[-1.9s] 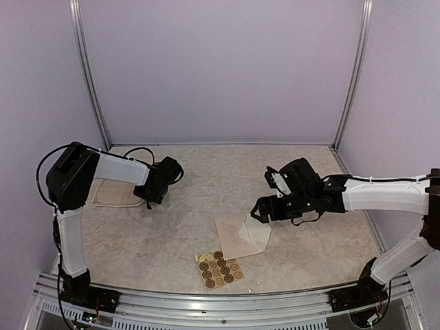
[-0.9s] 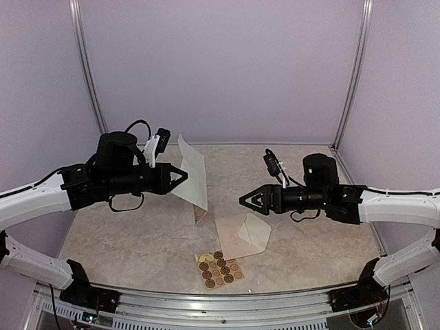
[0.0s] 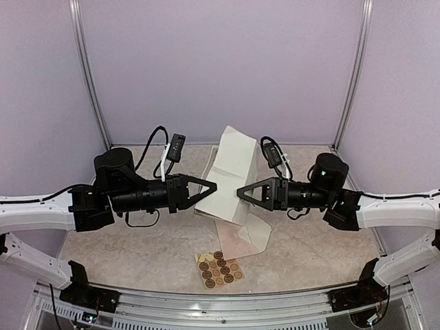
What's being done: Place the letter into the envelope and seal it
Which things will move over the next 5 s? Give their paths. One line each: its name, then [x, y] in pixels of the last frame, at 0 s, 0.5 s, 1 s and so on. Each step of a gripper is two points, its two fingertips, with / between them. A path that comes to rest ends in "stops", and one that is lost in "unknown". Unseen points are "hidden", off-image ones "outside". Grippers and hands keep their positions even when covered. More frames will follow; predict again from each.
cream paper letter: [228, 176] [237, 180] [237, 188] [236, 194] [236, 198] [233, 215] [232, 223] [234, 225] [236, 227] [236, 232] [228, 206]
robot's left gripper: [215, 186]/[216, 186] [213, 186]/[216, 186] [206, 189]/[217, 193] [215, 194]/[215, 195] [215, 202]/[215, 202] [217, 205]/[217, 205] [220, 208]/[220, 208] [220, 207]/[220, 207] [204, 186]/[217, 196] [225, 221]/[225, 222] [214, 205]/[214, 205]
robot's right gripper: [238, 193]/[238, 193] [243, 190]/[243, 190] [243, 199]/[243, 199] [244, 204]/[244, 202] [260, 184]/[266, 173] [262, 180]/[273, 166] [248, 209]/[250, 194] [243, 217]/[243, 216] [246, 227]/[246, 227] [244, 227]/[244, 227] [251, 214]/[256, 199]

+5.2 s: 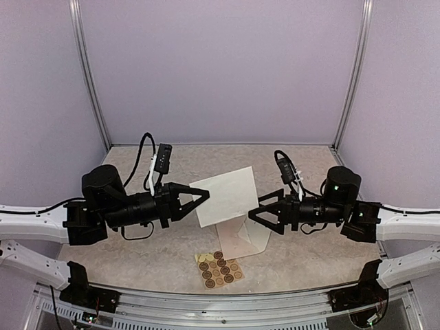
cream paper letter: [225, 197] [224, 182] [231, 187] [235, 200] [229, 217] [227, 209] [229, 195] [239, 187] [261, 198] [269, 220] [268, 227]
robot's left gripper: [208, 193]/[208, 193] [206, 183]/[206, 183] [192, 187]/[202, 190] [194, 193]/[208, 200] [221, 218]/[222, 218] [218, 193]/[218, 194] [218, 184]/[218, 184] [218, 194]/[226, 195] [210, 221]/[221, 217] [215, 234]/[225, 231] [218, 238]/[227, 234]
robot's right gripper: [250, 213]/[254, 202] [244, 192]/[243, 188] [246, 185]/[246, 185] [247, 212]/[247, 211] [243, 219]/[243, 218] [252, 207]/[256, 199] [243, 190]/[241, 185] [247, 179]/[247, 179] [273, 198]/[273, 198] [273, 221]/[273, 221] [273, 225]/[274, 225]

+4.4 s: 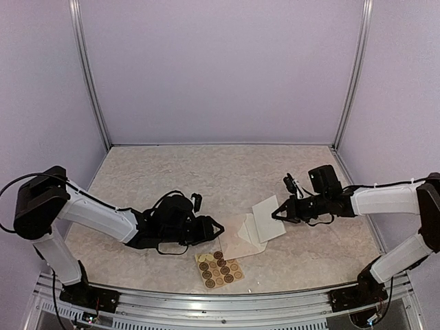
cream paper letter: [269, 219] [268, 225] [267, 230] [263, 232] [261, 230] [261, 227] [262, 227] [261, 229] [259, 231] [263, 233] [263, 234]
pink envelope: [242, 236] [242, 236] [243, 236] [244, 236] [246, 234] [247, 233] [247, 234] [248, 235] [249, 236] [252, 239] [252, 241]
robot's left gripper: [212, 233]/[223, 229] [216, 237]/[226, 234] [220, 238]/[228, 235] [221, 238]/[229, 235] [223, 238]/[228, 236] [224, 239]/[224, 239] [224, 240]/[224, 240] [225, 241]/[225, 240] [224, 241]/[225, 240] [222, 240]/[225, 239] [239, 234]/[242, 233]
robot's right gripper: [273, 215]/[274, 215] [272, 224]/[273, 224] [274, 227]/[274, 227] [267, 229]/[267, 229] [261, 228]/[262, 228] [262, 224]/[262, 224] [266, 223]/[266, 224] [260, 228]/[260, 229] [261, 229]/[261, 229] [267, 231]/[267, 232] [266, 232]/[266, 232]

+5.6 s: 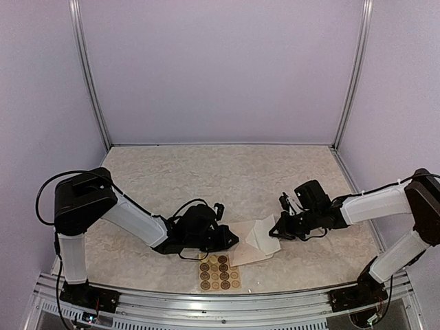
cream paper letter: [266, 235] [267, 237] [267, 237] [264, 238] [258, 241] [259, 241] [260, 241] [259, 241] [255, 242] [252, 242] [250, 242]
robot's left gripper: [235, 241]/[237, 240] [233, 240]/[238, 239] [218, 242]/[228, 240] [224, 243]/[231, 241] [226, 244]/[232, 242] [221, 244]/[229, 242] stops
robot's right gripper: [270, 233]/[271, 233] [272, 235]/[272, 235] [272, 235]/[272, 235] [268, 236]/[268, 236] [260, 239]/[260, 240] [259, 228]/[270, 230] [265, 234]/[271, 234] [265, 239]/[269, 239] [257, 241]/[260, 240] [253, 240]/[258, 240] [256, 233]/[268, 233]

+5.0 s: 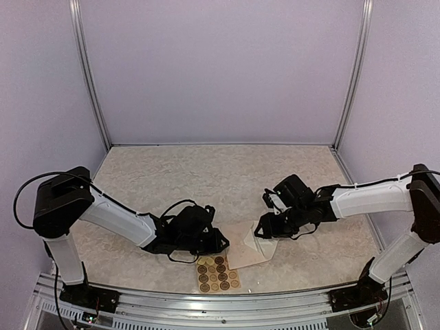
robot's left gripper: [222, 244]/[228, 243] [222, 245]/[229, 243] [223, 245]/[229, 244] [223, 245]/[229, 244] [221, 243]/[228, 242] [239, 236]/[246, 235] [239, 245]/[245, 245] [239, 245]/[244, 245] [240, 246]/[245, 245] [240, 246]/[245, 245] [217, 235]/[227, 234]
robot's right gripper: [256, 233]/[268, 233] [250, 241]/[264, 241] [245, 242]/[256, 242] [243, 243]/[253, 242] [244, 232]/[260, 231] [266, 224]/[279, 226] [266, 224]/[277, 226] [262, 228]/[271, 230] [252, 233]/[260, 235] [243, 240]/[251, 242] [245, 226]/[253, 228]

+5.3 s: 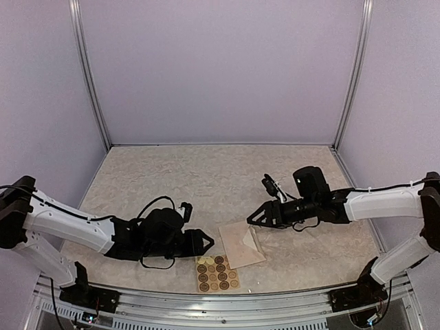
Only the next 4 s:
sheet of round brown stickers: [217, 274] [217, 274] [218, 274] [219, 273] [216, 232] [220, 223] [223, 223] [222, 218] [223, 219]
robot's left gripper: [200, 244]/[213, 242] [192, 262]/[205, 259] [197, 265]/[206, 262] [204, 263]/[205, 263] [201, 215]/[201, 215] [199, 205]/[200, 206] stops
robot's right gripper: [248, 220]/[257, 222] [251, 221]/[260, 223] [252, 219]/[261, 221] [253, 217]/[262, 218] [249, 212]/[253, 209] [241, 207]/[237, 198] [252, 193]/[246, 182] [255, 198]/[246, 187] [262, 197]/[255, 186]

